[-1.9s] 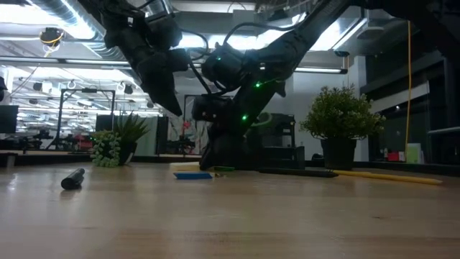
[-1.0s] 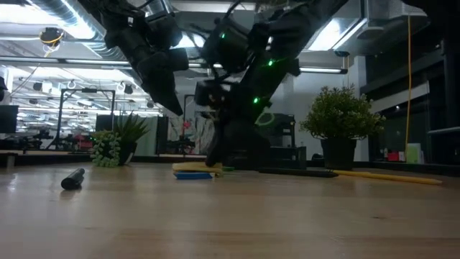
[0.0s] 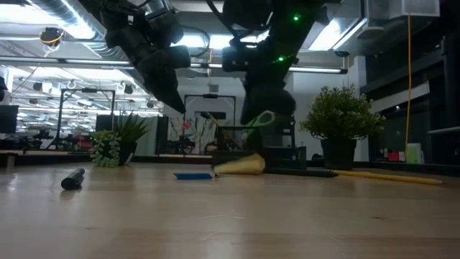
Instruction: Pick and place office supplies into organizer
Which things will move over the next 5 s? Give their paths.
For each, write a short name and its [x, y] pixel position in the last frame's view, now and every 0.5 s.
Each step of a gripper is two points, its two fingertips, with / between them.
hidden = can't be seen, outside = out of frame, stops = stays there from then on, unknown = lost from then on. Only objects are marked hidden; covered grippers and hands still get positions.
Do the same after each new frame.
black pen: [297, 173] [297, 173] [297, 173] [297, 173] [297, 173] [297, 173] [297, 173] [297, 173] [282, 173] [270, 174] [272, 174]
robot's left gripper: [184, 112]/[184, 112] [185, 110]/[185, 110] [184, 121]/[184, 121] [190, 118]/[190, 118] stops
robot's right gripper: [242, 124]/[242, 124] [254, 124]/[254, 124] [256, 129]/[256, 129] [254, 128]/[250, 125] [253, 151]/[245, 143] [252, 167]/[246, 156] [255, 169]/[248, 157] [260, 176]/[254, 165] [259, 177]/[256, 170] [259, 173]/[259, 172] [262, 168]/[262, 168]

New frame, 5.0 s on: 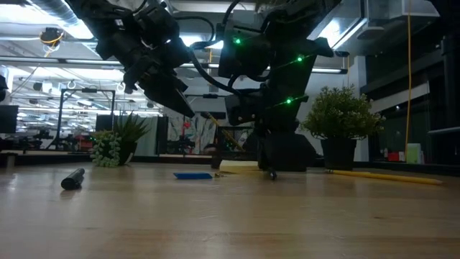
yellow sticky note pad: [241, 167] [241, 161] [241, 160] [240, 160] [243, 158] [251, 152] [254, 162] stops
robot's left gripper: [192, 116]/[192, 116] [192, 123]/[192, 123] [202, 153]/[200, 154] [211, 143]/[207, 148] [210, 140]/[206, 147] [210, 140]/[206, 146] [209, 140]/[206, 146] [208, 141]/[206, 146] [203, 147]/[203, 147] [201, 149]/[201, 149] [208, 143]/[208, 143]
robot's right gripper: [262, 168]/[262, 168] [259, 153]/[259, 153] [258, 151]/[258, 151] [257, 151]/[257, 151] [258, 151]/[258, 151] [262, 131]/[262, 131] [277, 128]/[277, 128] [274, 123]/[274, 123] [256, 100]/[256, 100] [266, 119]/[266, 119] [277, 126]/[279, 130]

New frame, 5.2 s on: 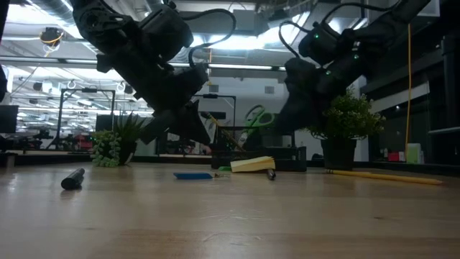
yellow sticky note pad: [253, 164] [253, 164] [253, 164] [253, 164] [252, 164] [249, 164] [247, 163] [245, 162] [243, 158] [245, 138] [264, 123]
robot's left gripper: [209, 142]/[209, 143] [209, 142]/[209, 142] [210, 142]/[210, 142] [210, 142]/[210, 142] [210, 142]/[210, 142] [210, 142]/[210, 142] [210, 143]/[210, 143] [210, 143]/[210, 143] [210, 143]/[210, 143] [212, 129]/[212, 129] [206, 86]/[206, 86]
robot's right gripper: [275, 123]/[280, 131] [262, 129]/[270, 142] [262, 150]/[272, 163] [260, 150]/[269, 163] [260, 152]/[270, 164] [253, 155]/[263, 167] [254, 157]/[264, 169] [258, 161]/[260, 164] [254, 156]/[255, 157] [254, 130]/[255, 131] [278, 111]/[279, 112]

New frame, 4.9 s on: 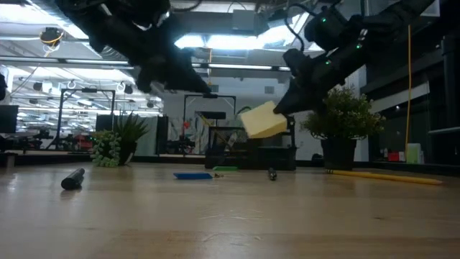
yellow sticky note pad: [263, 121] [265, 130] [268, 138] [269, 147] [271, 155] [272, 163] stops
robot's left gripper: [210, 92]/[210, 93] [199, 77]/[199, 77] [198, 80]/[198, 80] [198, 80]/[198, 80] [198, 80]/[198, 80] [198, 80]/[198, 80] [204, 55]/[204, 55] [200, 42]/[200, 42] [200, 44]/[199, 44] [198, 48]/[198, 48] [197, 51]/[197, 50]
robot's right gripper: [274, 113]/[275, 114] [285, 120]/[286, 120] [279, 131]/[279, 132] [277, 133]/[281, 136] [273, 129]/[278, 133] [256, 106]/[257, 106] [254, 91]/[254, 91] [297, 103]/[297, 103] [326, 138]/[326, 138] [330, 143]/[331, 143] [344, 151]/[347, 150]

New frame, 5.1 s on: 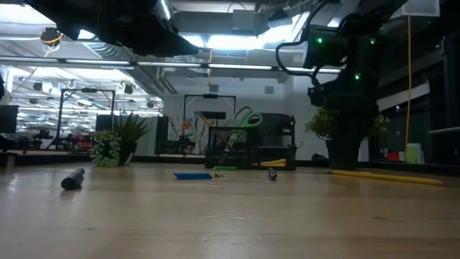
yellow pencil: [383, 177] [383, 177] [383, 177] [383, 177] [383, 177] [383, 177] [383, 177] [383, 177] [383, 177] [377, 174] [359, 165]
robot's right gripper: [345, 156]/[348, 155] [344, 164]/[347, 163] [339, 163]/[343, 162] [345, 175]/[349, 173] [353, 182]/[358, 180] [355, 183]/[360, 181] [355, 183]/[360, 181] [355, 183]/[359, 182] [354, 182]/[356, 182] [351, 181]/[353, 181] [331, 168]/[332, 168]

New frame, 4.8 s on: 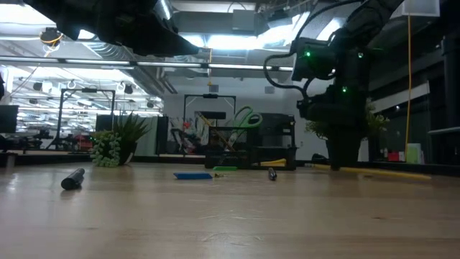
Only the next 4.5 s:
yellow pencil: [368, 171] [345, 156] [299, 122] [256, 90] [239, 81] [222, 73] [220, 89] [218, 106] [220, 116] [219, 127]
robot's left gripper: [197, 50]/[197, 50] [197, 50]/[197, 50] [197, 58]/[196, 58] [174, 46]/[174, 46] [165, 47]/[165, 47] stops
robot's right gripper: [335, 171]/[336, 171] [319, 159]/[320, 159] [273, 113]/[274, 114] [237, 75]/[238, 76] [226, 58]/[227, 58] [217, 63]/[218, 64] [214, 81]/[215, 82] [210, 94]/[211, 95] [213, 103]/[214, 103] [216, 110]/[219, 111]

